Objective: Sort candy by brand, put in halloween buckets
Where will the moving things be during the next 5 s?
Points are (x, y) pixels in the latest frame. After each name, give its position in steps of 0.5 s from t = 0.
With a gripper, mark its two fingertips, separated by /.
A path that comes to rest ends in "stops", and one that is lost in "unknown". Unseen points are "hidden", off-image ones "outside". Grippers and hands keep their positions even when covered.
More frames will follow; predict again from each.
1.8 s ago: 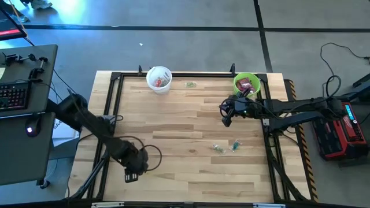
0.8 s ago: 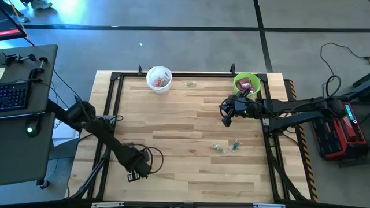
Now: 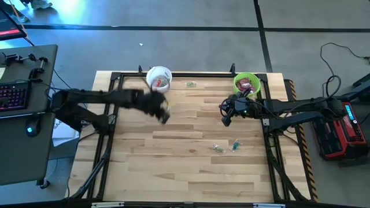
green candy in clear wrapper: (219, 149) (219, 149) (219, 149) (219, 149) (219, 149) (219, 149) (218, 149) (212, 148) (198, 141) (193, 138) (192, 138)
robot's left gripper: (166, 114)/(166, 114) (161, 80)/(161, 80) (161, 82)/(162, 82) (171, 84)/(175, 87) (182, 103)/(184, 107) (180, 118)/(181, 121) (177, 123)/(178, 126) (176, 128)/(177, 130) (183, 135)/(185, 137) (186, 133)/(189, 135) (186, 135)/(188, 136)
robot's right gripper: (219, 106)/(219, 106) (219, 106)/(219, 106) (219, 106)/(219, 106) (221, 125)/(222, 121) (222, 143)/(225, 138) (223, 147)/(228, 144) (219, 154)/(222, 148) (215, 152)/(216, 152) (197, 141)/(197, 141) (193, 139)/(194, 139) (192, 139)/(192, 139)

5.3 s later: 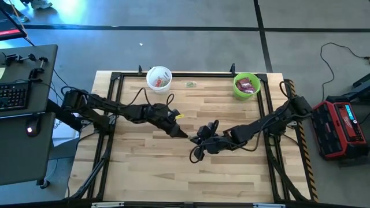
green candy in clear wrapper: (191, 138) (183, 116) (175, 94) (167, 82) (164, 80) (162, 82) stops
robot's left gripper: (187, 136)/(188, 137) (187, 130)/(187, 130) (179, 95)/(179, 95) (160, 75)/(160, 75) (156, 74)/(156, 75) (156, 74)/(159, 75) (162, 77)/(163, 79) (173, 95)/(173, 95) (174, 109)/(174, 110) (174, 113)/(174, 113) (174, 116)/(174, 117)
robot's right gripper: (191, 139)/(191, 139) (190, 137)/(192, 133) (190, 128)/(194, 125) (190, 127)/(194, 124) (190, 125)/(194, 123) (189, 128)/(193, 126) (204, 132)/(205, 132) (220, 148)/(222, 148) (232, 147)/(241, 149) (232, 147)/(237, 149) (229, 146)/(229, 146)

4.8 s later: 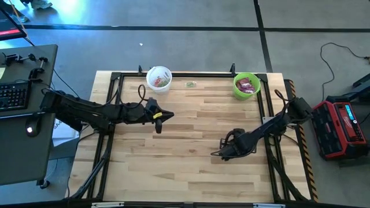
teal candy in clear wrapper: hidden hidden (191, 141) (188, 140) (187, 140) (184, 126) (173, 98) (160, 80) stops
robot's left gripper: (174, 114)/(174, 115) (176, 125)/(176, 126) (182, 136)/(183, 138) (187, 136)/(188, 137) (187, 137)/(187, 137) (187, 125)/(187, 125) (168, 89)/(168, 89) (155, 72)/(155, 72) (156, 75)/(156, 75) (154, 74)/(156, 76) (153, 68)/(157, 70)
robot's right gripper: (235, 146)/(235, 146) (205, 147)/(205, 147) (191, 143)/(191, 143) (189, 144)/(189, 144) (188, 144)/(188, 144) (188, 145)/(190, 140) (188, 143)/(192, 138) (188, 138)/(191, 133) stops

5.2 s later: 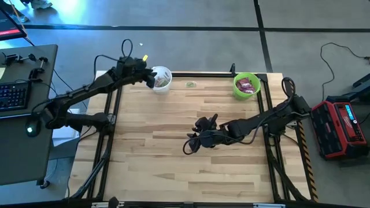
robot's left gripper: (153, 71)/(157, 73) (157, 81)/(160, 84) (163, 86)/(165, 90) (166, 96)/(168, 100) (168, 104)/(168, 107) (168, 106)/(168, 106) (167, 103)/(168, 104) (165, 101)/(166, 102) stops
robot's right gripper: (188, 134)/(192, 129) (187, 125)/(191, 121) (186, 125)/(190, 121) (186, 126)/(190, 122) (187, 125)/(191, 121) (191, 112)/(195, 109) (195, 94)/(200, 90) (195, 86)/(201, 84) (192, 86)/(197, 85) stops

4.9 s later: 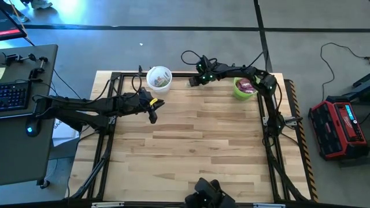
robot's right gripper: (193, 84)/(197, 84) (195, 87)/(195, 87) (194, 97)/(194, 97) (192, 88)/(196, 83) (192, 90)/(196, 85) (192, 90)/(192, 90) (191, 89)/(194, 85) (192, 90)/(194, 87) (191, 91)/(194, 88) (189, 88)/(195, 84) (193, 87)/(194, 86)

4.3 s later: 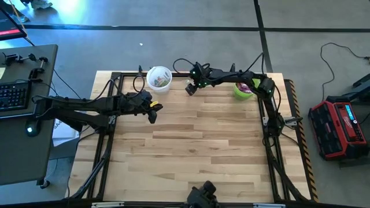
robot's left gripper: (162, 106)/(163, 107) (162, 106)/(162, 107) (161, 106)/(162, 107) (161, 106)/(162, 107) (161, 106)/(162, 107) (162, 105)/(162, 106) (171, 93)/(171, 93) (186, 88)/(186, 88) (185, 85)/(188, 87) (188, 81)/(193, 87) (193, 81)/(195, 88)
robot's right gripper: (190, 88)/(195, 83) (190, 88)/(194, 85) (195, 90)/(195, 90) (188, 87)/(188, 87) (192, 87)/(192, 87) (196, 90)/(196, 90) (203, 87)/(203, 87) (215, 89)/(215, 89) (220, 89)/(220, 89) stops

